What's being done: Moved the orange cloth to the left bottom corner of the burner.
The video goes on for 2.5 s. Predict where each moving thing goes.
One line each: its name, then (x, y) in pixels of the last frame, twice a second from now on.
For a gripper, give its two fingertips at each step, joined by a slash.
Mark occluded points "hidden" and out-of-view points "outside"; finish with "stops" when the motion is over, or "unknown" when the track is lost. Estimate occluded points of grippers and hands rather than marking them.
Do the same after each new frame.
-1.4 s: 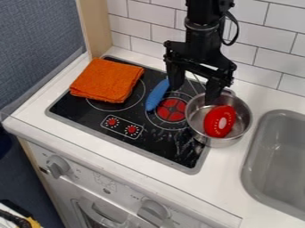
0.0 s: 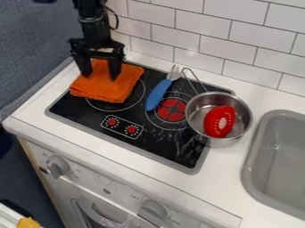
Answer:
orange cloth: (107, 80) (115, 83) (107, 94) (92, 105) (88, 107) (83, 110)
black robot gripper: (87, 76)/(114, 79) (97, 78)/(123, 85) (91, 88)/(115, 98) (76, 93)/(100, 105) (73, 88)/(98, 101) (69, 82)/(95, 97)

